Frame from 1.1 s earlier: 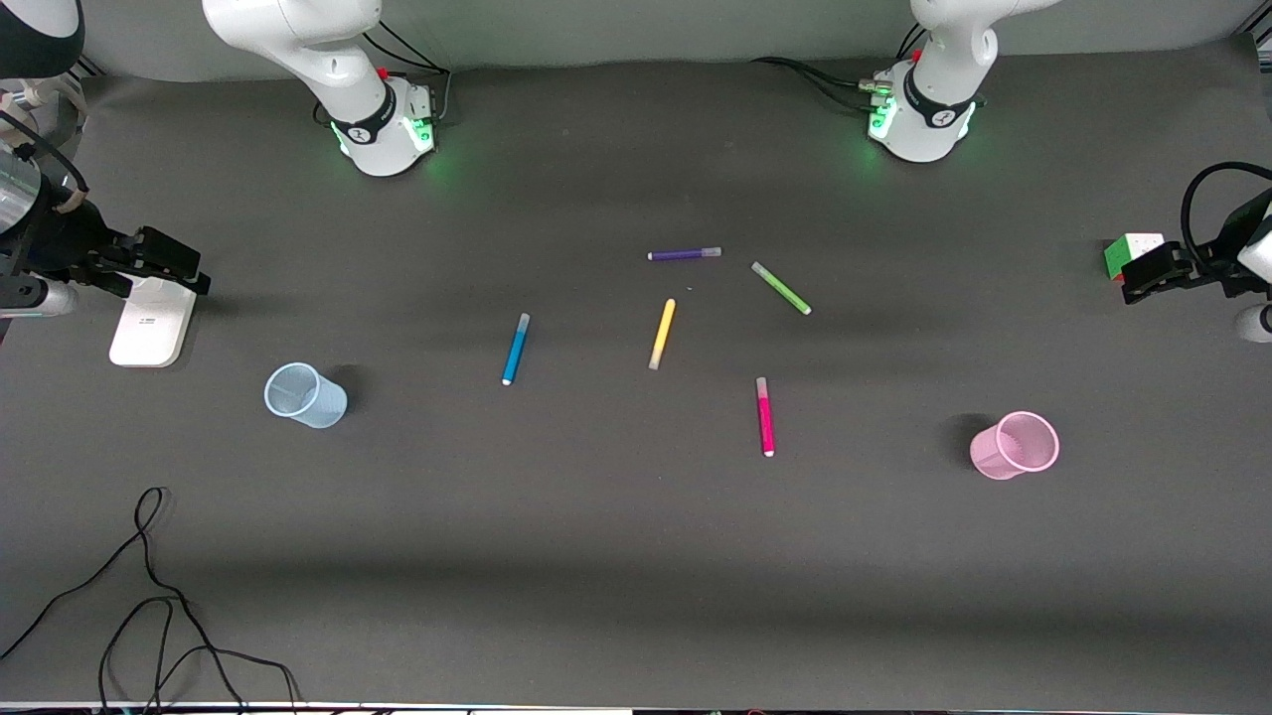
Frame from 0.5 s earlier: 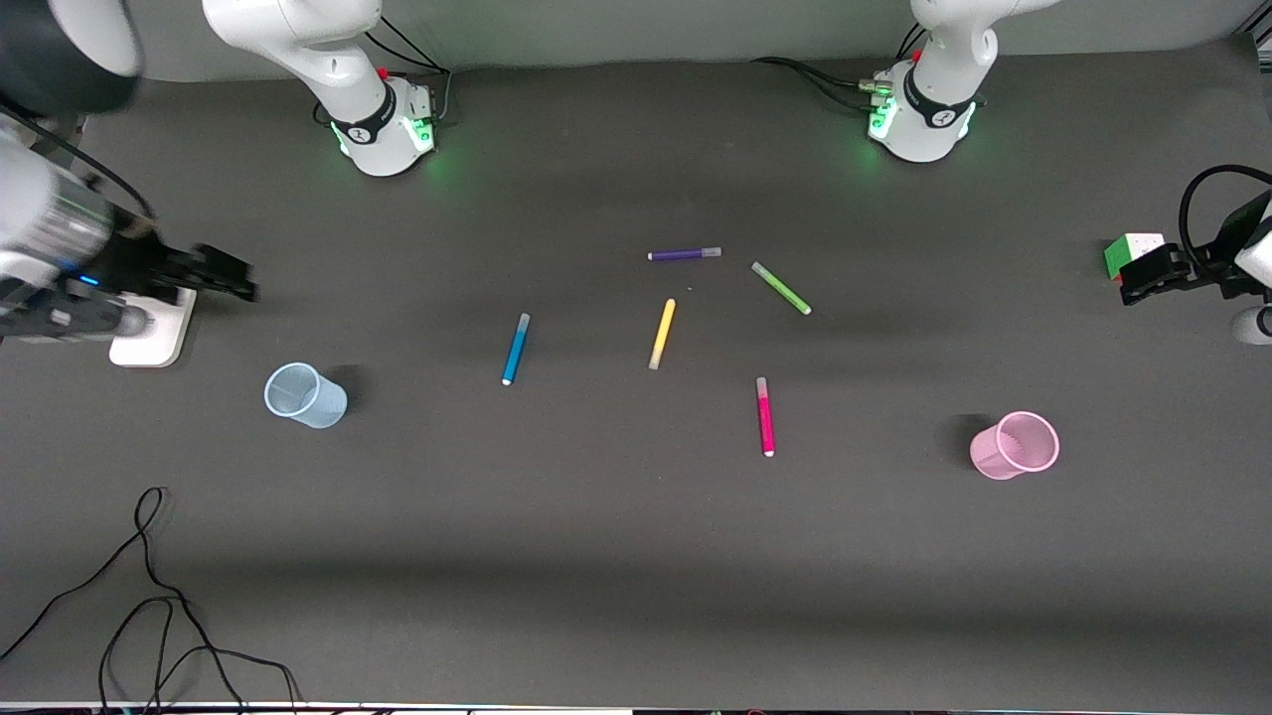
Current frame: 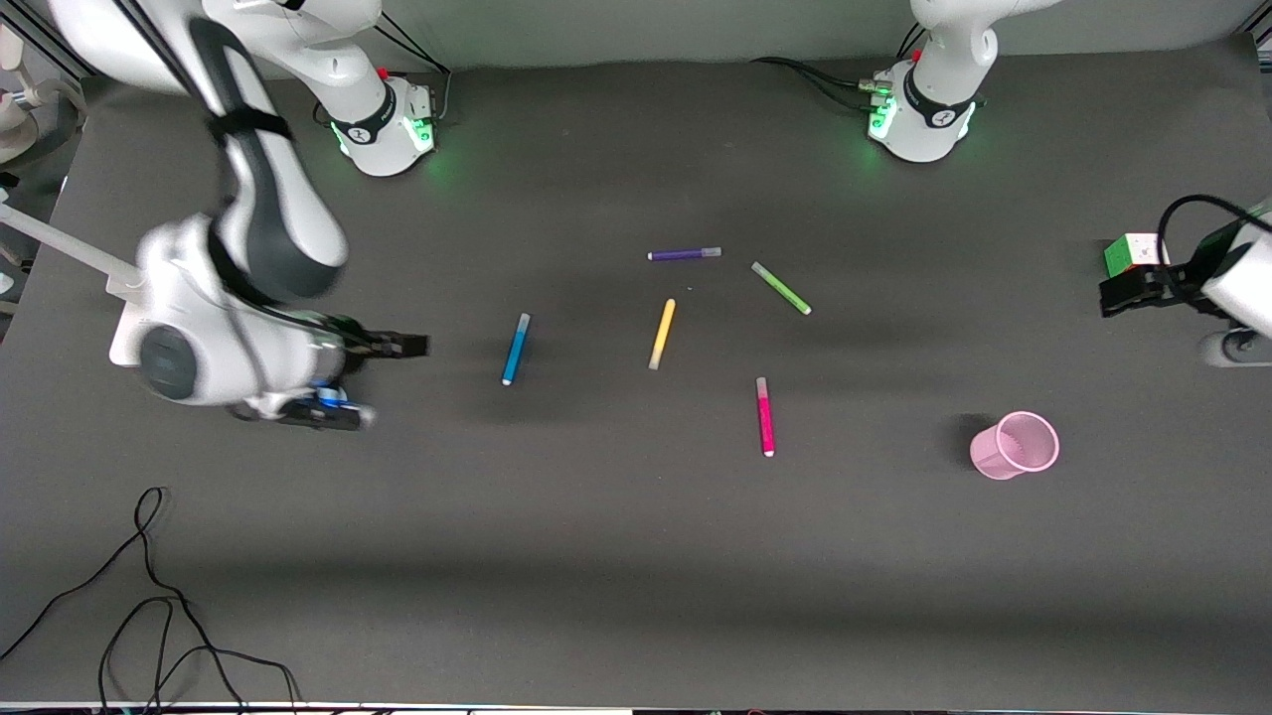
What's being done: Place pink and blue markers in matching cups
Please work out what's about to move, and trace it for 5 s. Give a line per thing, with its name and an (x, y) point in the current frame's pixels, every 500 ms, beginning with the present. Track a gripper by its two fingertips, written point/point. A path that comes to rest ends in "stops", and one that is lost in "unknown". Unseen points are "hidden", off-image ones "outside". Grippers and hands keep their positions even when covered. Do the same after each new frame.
blue marker: (515, 350) (515, 350) (515, 350) (513, 348) (507, 350) (410, 363) (352, 376) (296, 389) (275, 396) (283, 399) (291, 401)
pink marker: (765, 417) (765, 417) (765, 417) (765, 417) (766, 418) (783, 429) (879, 424) (977, 419) (1020, 422) (1016, 432) (1012, 441)
robot's left gripper: (1108, 310)/(1195, 305) (938, 351)/(1011, 338) (788, 390)/(842, 376) (757, 395)/(799, 383) (740, 385)/(761, 380) (761, 392)/(769, 389) (921, 374)/(930, 368) (1006, 378)/(1011, 370) (1003, 392)/(1006, 384) (1010, 405)/(1019, 385) (1078, 406)/(1129, 373)
robot's right gripper: (370, 338)/(424, 342) (462, 360)/(510, 368) (473, 361)/(518, 371) (491, 366)/(510, 371) (499, 370)/(508, 373) (393, 385)/(403, 388) (238, 401)/(250, 400) (240, 414)/(252, 413) (254, 411)/(266, 410) (260, 421)/(272, 420) (237, 421)/(287, 416)

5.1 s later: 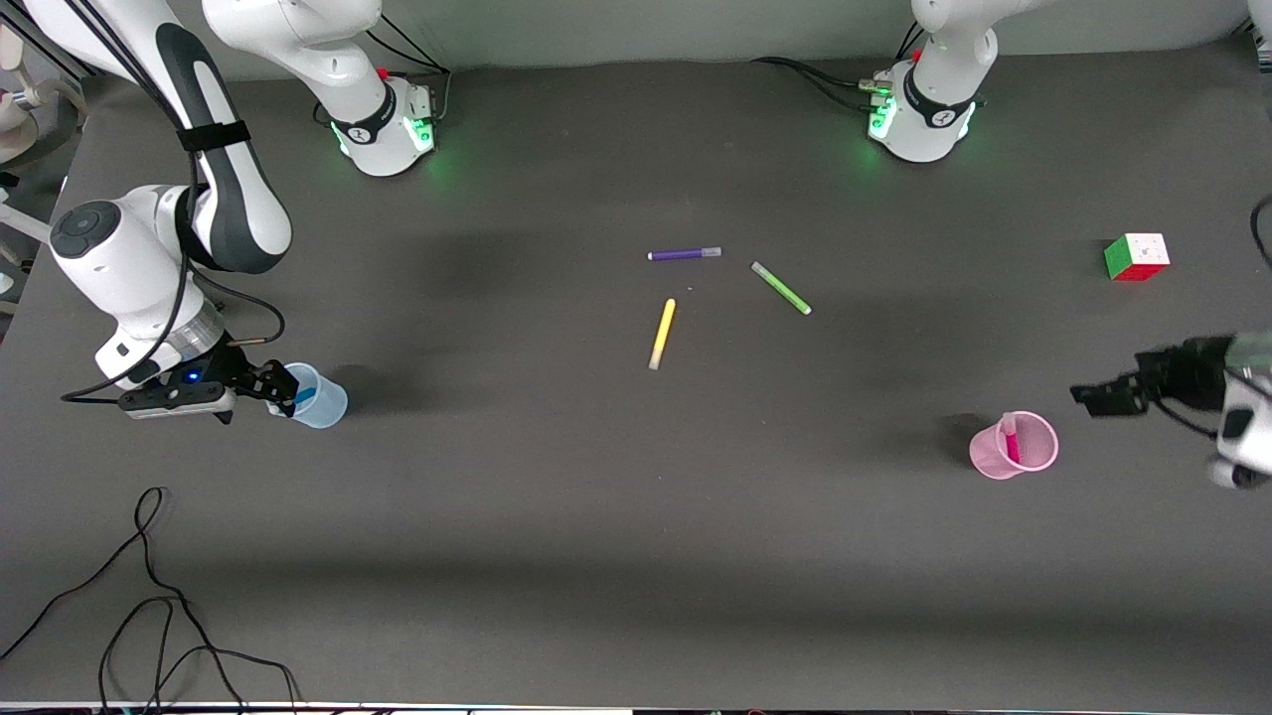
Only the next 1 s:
robot's left gripper: (1078, 393)/(1138, 362) (1055, 291)/(1137, 269) (1089, 288)/(1173, 270)
robot's right gripper: (232, 420)/(289, 414) (194, 394)/(256, 387) (120, 311)/(189, 302)

